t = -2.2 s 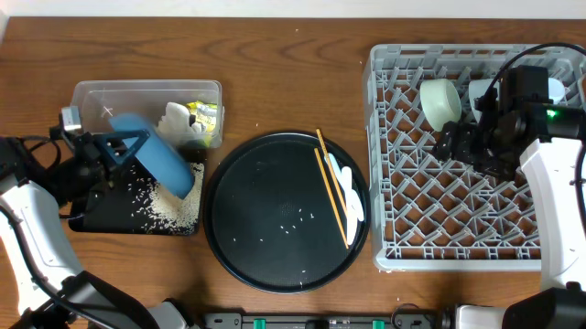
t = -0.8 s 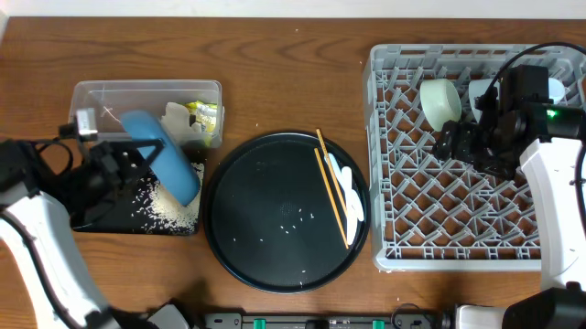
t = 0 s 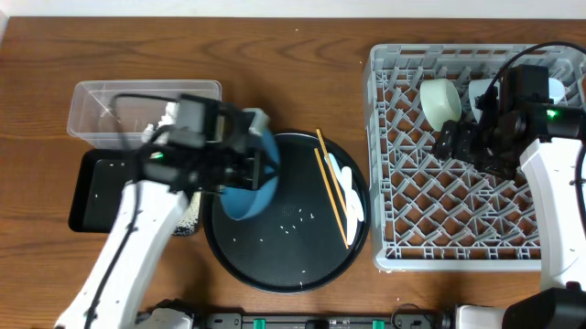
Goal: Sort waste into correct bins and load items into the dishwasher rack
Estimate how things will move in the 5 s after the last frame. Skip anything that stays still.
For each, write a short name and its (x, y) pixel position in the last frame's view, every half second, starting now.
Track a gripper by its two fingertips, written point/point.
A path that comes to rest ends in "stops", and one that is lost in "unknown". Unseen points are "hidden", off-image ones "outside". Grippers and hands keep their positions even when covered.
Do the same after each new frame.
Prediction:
blue bowl: (250, 174) (275, 196) (289, 204) (293, 203) (293, 203) (292, 203) (300, 193) (361, 133) (494, 108) (534, 128) hidden
robot's left gripper: (282, 171)/(283, 171) (311, 195)/(315, 196) (277, 180)/(296, 180) (169, 188)/(196, 176) (145, 196)/(174, 179) stops
robot's right gripper: (435, 150)/(479, 164) (435, 150)/(479, 164) (431, 144)/(477, 153) (358, 143)/(395, 127) (322, 176)/(350, 161) (321, 194)/(335, 189) (330, 190)/(330, 190) (382, 120)/(382, 120) (568, 124)/(568, 124) outside outside

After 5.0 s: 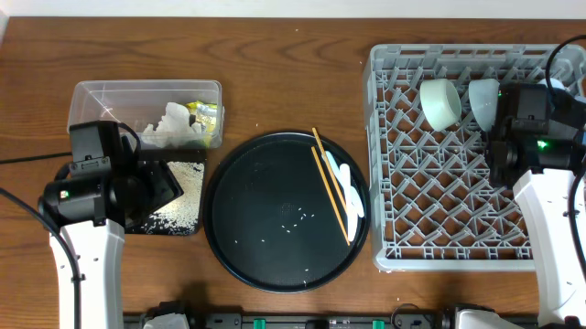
blue bowl: hidden hidden (540, 128) (522, 130) (499, 145) (477, 160) (468, 168) (467, 171) (463, 175) stops
grey dishwasher rack: (482, 157) (482, 157) (482, 157) (482, 157) (482, 157) (482, 157) (482, 157) (485, 158) (492, 158) (498, 159) (498, 159)
robot's right gripper: outside (580, 158)/(580, 158) (582, 140)/(582, 140) (570, 135)/(570, 135) (545, 154)/(548, 154) (447, 164)/(499, 166) (434, 165)/(487, 167) (460, 159)/(513, 170) (453, 149)/(507, 159) (439, 141)/(493, 145) (378, 167)/(421, 153)

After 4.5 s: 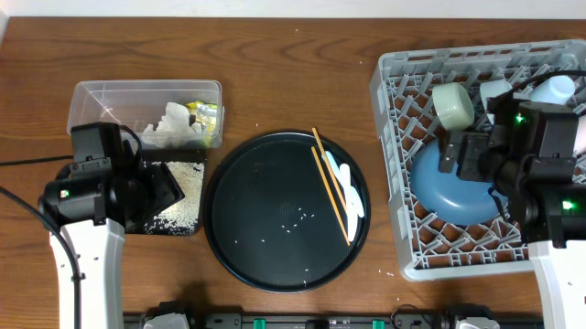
wooden chopstick: (332, 177) (332, 177) (332, 177) (331, 177) (329, 177) (327, 177) (387, 141) (494, 129) (528, 158) (505, 171) (482, 185)
robot's right gripper: (439, 141)/(493, 145) (378, 167)/(421, 153) (326, 182)/(355, 168) (317, 183)/(341, 174) (324, 184)/(324, 184) (327, 176)/(327, 176) (393, 146)/(393, 146) (499, 135)/(499, 135) (530, 155)/(530, 155) (513, 169)/(525, 167) (498, 166)/(550, 159)

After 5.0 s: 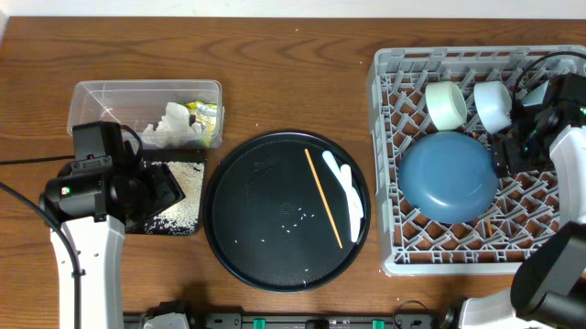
wooden chopstick: (324, 198) (324, 198) (324, 198) (324, 198) (324, 198) (326, 199) (326, 199) (326, 199) (323, 201) (313, 206) (323, 200)
white plastic utensil: (352, 204) (352, 204) (352, 204) (351, 204) (351, 206) (347, 210) (346, 211) (346, 211) (347, 212) stops
robot's right gripper: (498, 166)/(550, 159) (453, 127)/(499, 122) (358, 153)/(402, 140) (310, 171)/(351, 159) (308, 189)/(344, 179) (306, 195)/(343, 184) (311, 184)/(343, 175) (302, 194)/(332, 184) (304, 197)/(321, 191) (309, 197)/(310, 196) (315, 197)/(315, 197)

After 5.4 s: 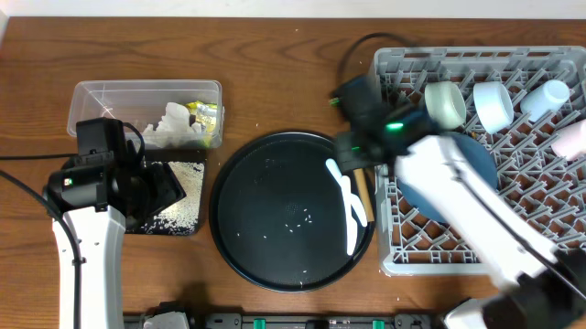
wooden chopstick: (356, 164) (458, 164) (505, 176) (502, 192) (499, 195) stops
robot's right gripper: (360, 150)/(360, 150) (469, 150)/(469, 150) (512, 164)/(512, 164) (500, 173)/(520, 171) (466, 154)/(494, 152) (363, 152)/(385, 145) (326, 198)/(349, 192) (334, 215)/(357, 211) (334, 216)/(352, 214) (342, 214)/(348, 214) (344, 214)/(346, 214)

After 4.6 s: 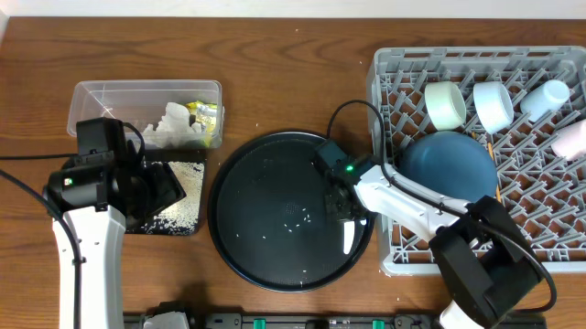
white plastic utensil: (348, 215) (348, 215) (367, 182) (440, 159) (520, 161) (521, 177) (522, 194) stops
robot's right gripper: (342, 214)/(348, 214) (344, 214)/(346, 214) (347, 182)/(347, 182) (460, 150)/(460, 150) (524, 157)/(524, 157) (543, 168)/(543, 168) (521, 162)/(538, 162) (449, 113)/(471, 107) (323, 164)/(350, 136) (315, 185)/(348, 165) (325, 188)/(352, 175)

